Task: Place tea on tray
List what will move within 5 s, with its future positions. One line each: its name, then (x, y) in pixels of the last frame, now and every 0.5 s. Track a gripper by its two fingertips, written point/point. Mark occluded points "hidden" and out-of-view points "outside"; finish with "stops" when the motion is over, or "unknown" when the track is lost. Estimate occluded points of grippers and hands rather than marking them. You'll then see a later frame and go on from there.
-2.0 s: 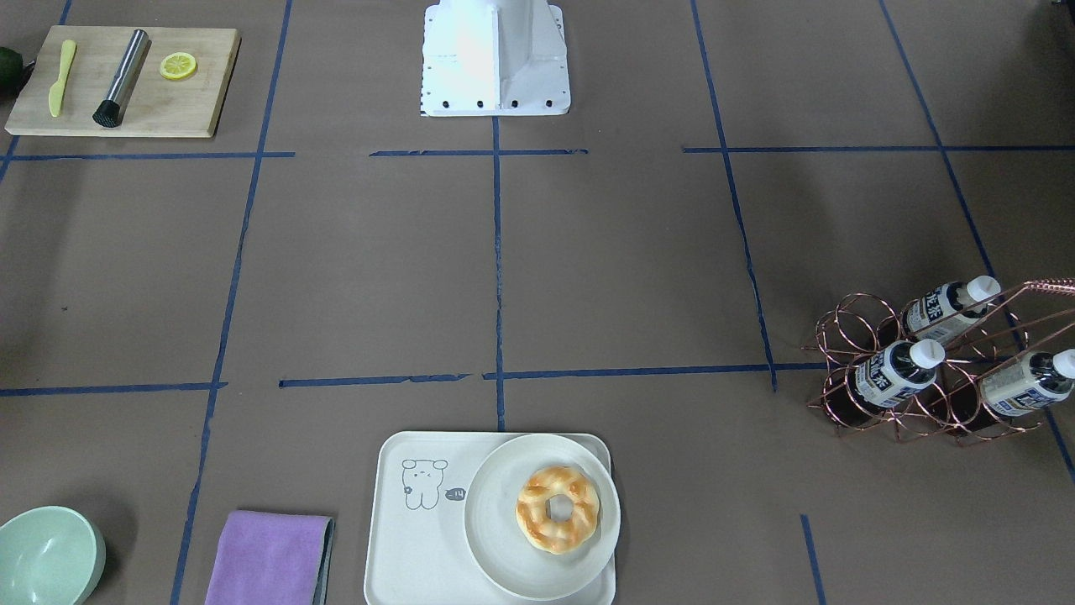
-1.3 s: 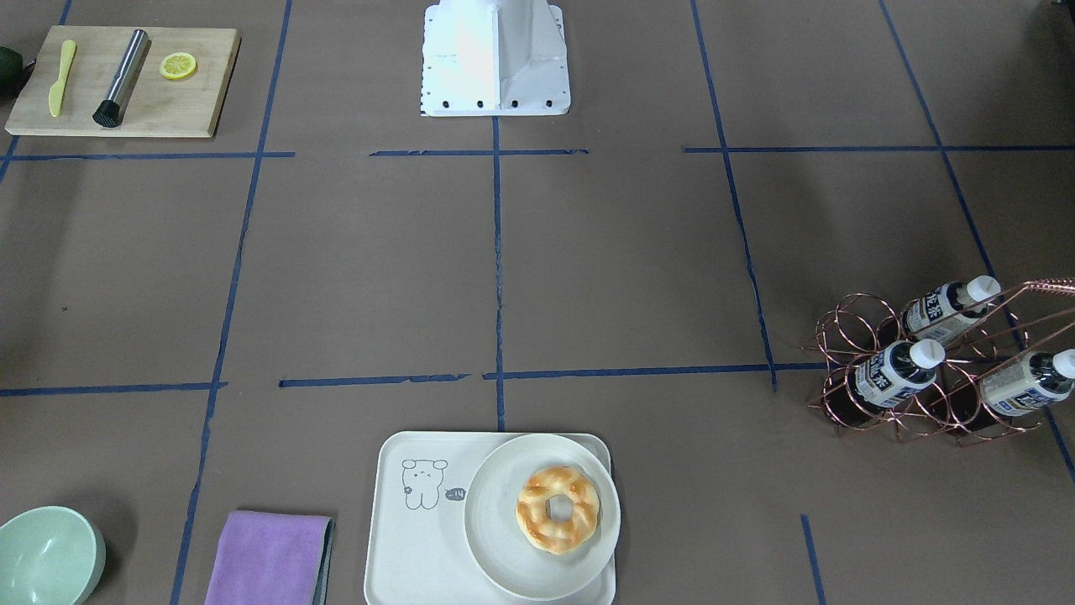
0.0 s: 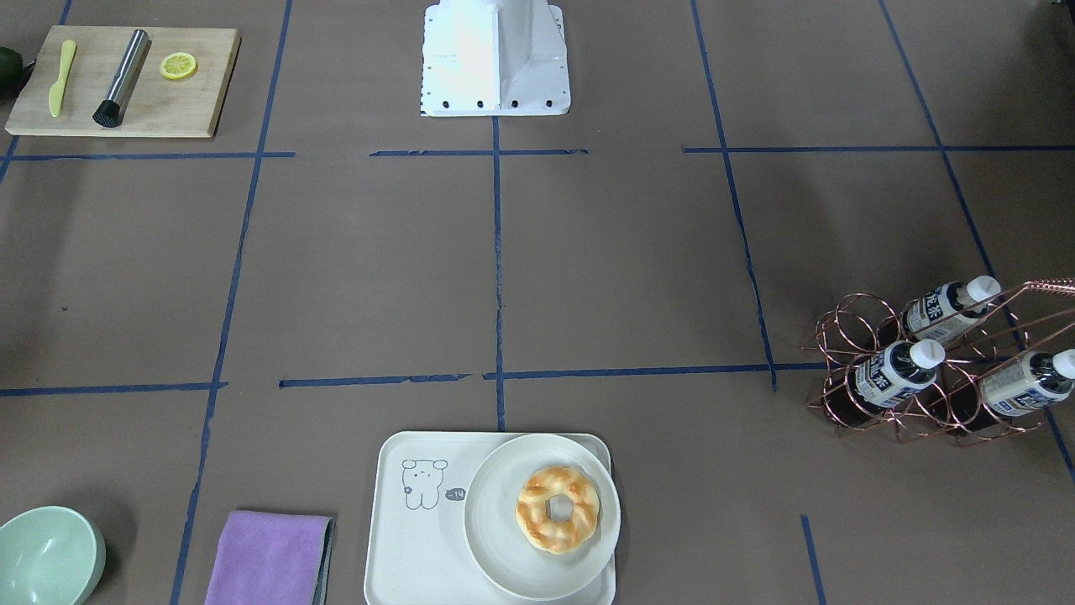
robot's left gripper: outside outside/(1062, 233) (1062, 242)/(995, 226) (1047, 266)/(980, 259) (1034, 282)/(968, 281) (1020, 288)/(957, 286) (1017, 293)/(960, 292) (1011, 298)/(964, 298) (1007, 300)/(963, 300) (994, 300)/(955, 299) (990, 299)/(953, 298)

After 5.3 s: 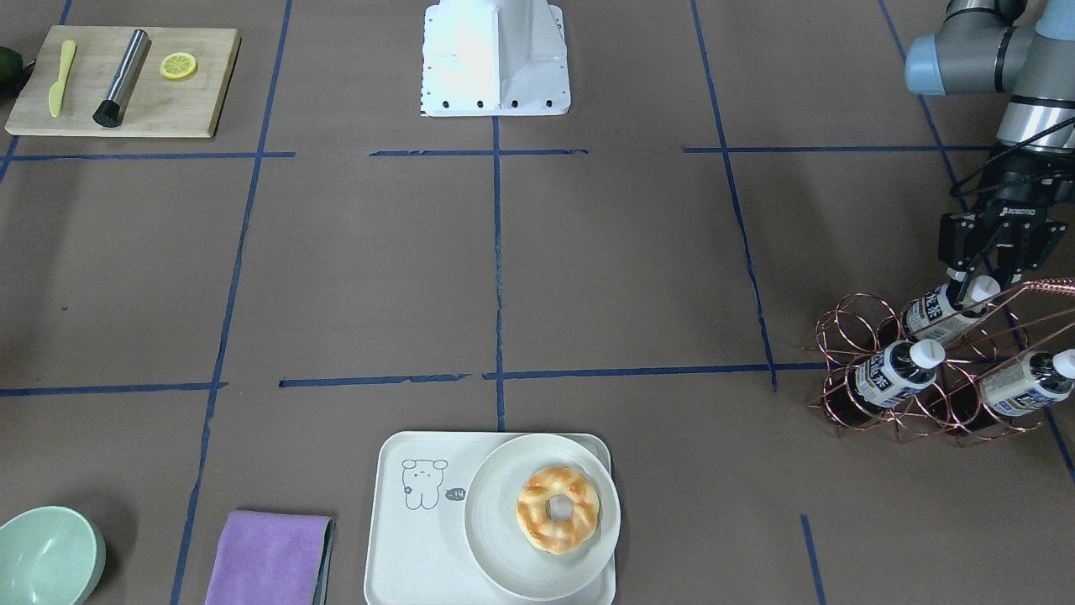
dark tea bottle with white cap: (936, 314) (936, 314) (936, 314) (934, 314) (932, 314) (932, 314) (954, 308) (967, 296) (956, 273) (944, 249) (863, 243)
robot's left gripper: (989, 300)/(952, 298) (989, 299)/(952, 298) (988, 300)/(953, 299) (985, 301)/(955, 300) (981, 300)/(957, 299) (985, 298)/(960, 296) (1014, 292)/(987, 289) (1038, 275)/(1010, 272) (1066, 253)/(1040, 247) (1062, 222)/(1037, 217) (954, 227)/(931, 220)

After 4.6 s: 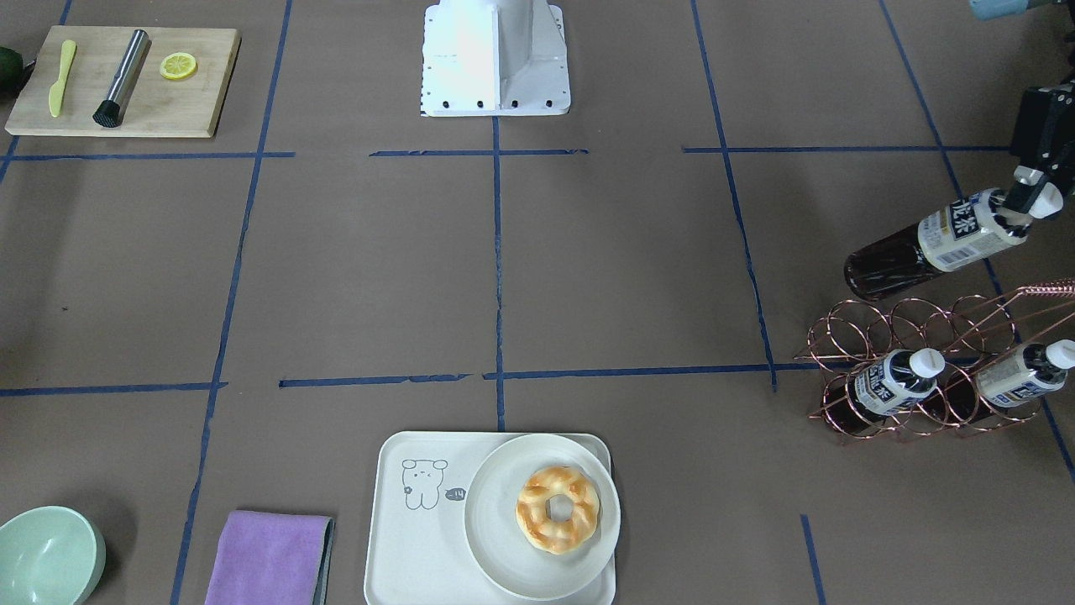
dark tea bottle with white cap: (941, 242) (832, 243) (730, 246) (640, 253) (557, 281) (529, 290) (517, 294) (504, 297) stops
robot's left gripper: (1039, 219)/(1015, 213) (918, 228)/(894, 222) (781, 224)/(753, 219) (672, 225)/(643, 223) (578, 255)/(549, 255) (504, 272)/(476, 273) (479, 277)/(451, 279) (518, 270)/(490, 270) (516, 271)/(490, 272) (531, 266)/(474, 267) (544, 242)/(466, 239)

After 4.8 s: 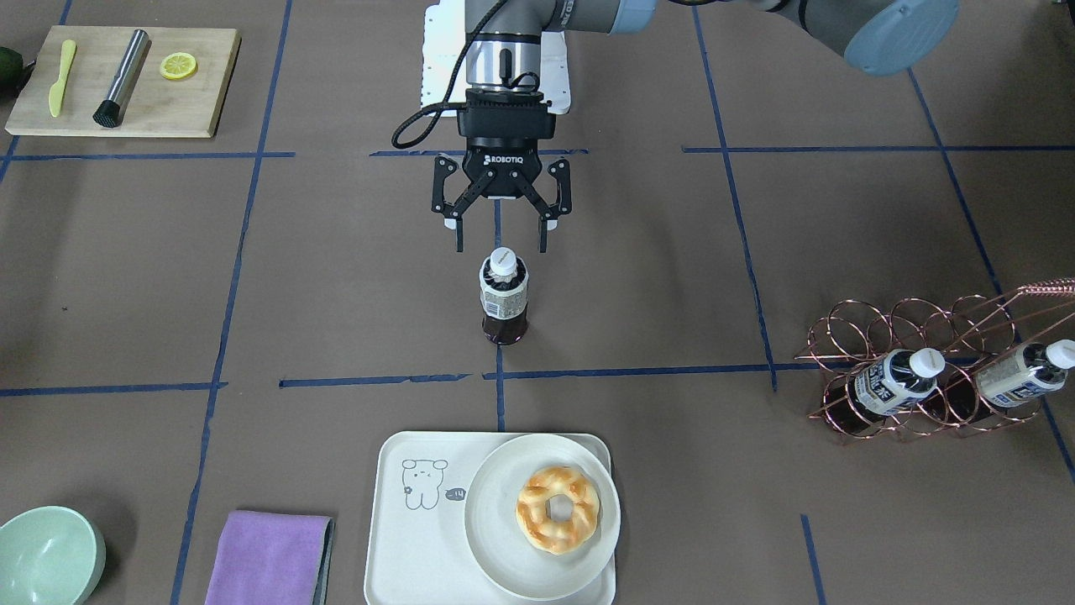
robot's left gripper: (536, 251)/(461, 251) (599, 245)/(522, 240) (750, 238)/(677, 233) (987, 217)/(907, 211) outside outside stops
robot's right gripper: outside outside outside outside outside (258, 221)/(182, 240) (423, 232)/(347, 243) (538, 266)/(469, 269) (531, 272)/(471, 273) (530, 268)/(480, 269) (520, 270)/(490, 270)

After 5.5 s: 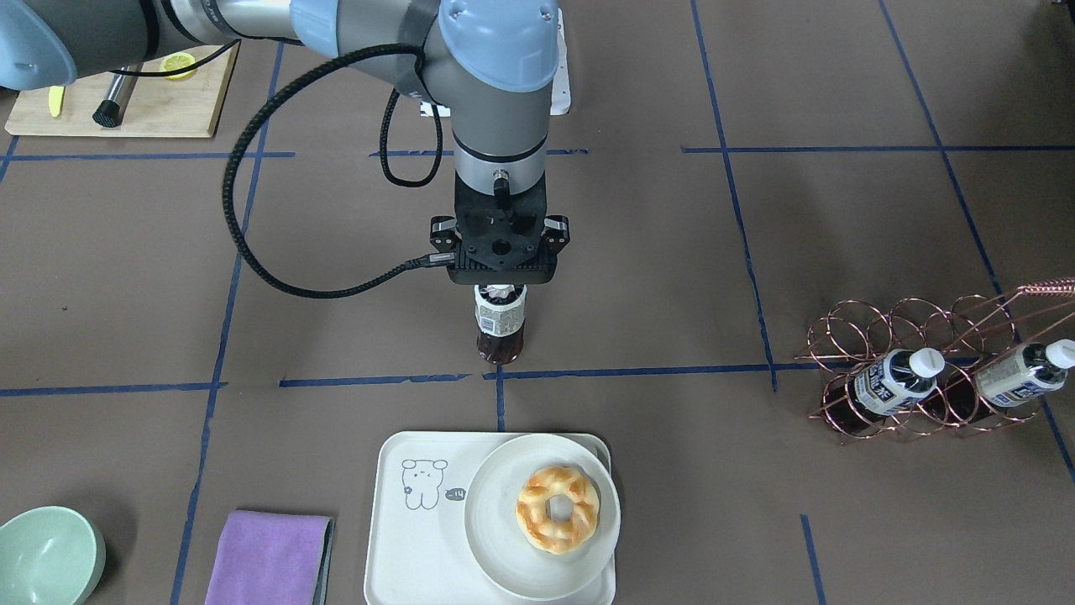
dark tea bottle with white cap: (501, 311) (450, 403) (423, 445) (411, 452) (399, 459) stops
robot's right gripper: (512, 283)/(484, 284) (459, 371)/(427, 372) (422, 452)/(390, 453) (408, 459)/(377, 461) (428, 457)/(364, 462) (445, 441)/(346, 447) (306, 385)/(210, 398) (82, 297)/outside outside outside outside

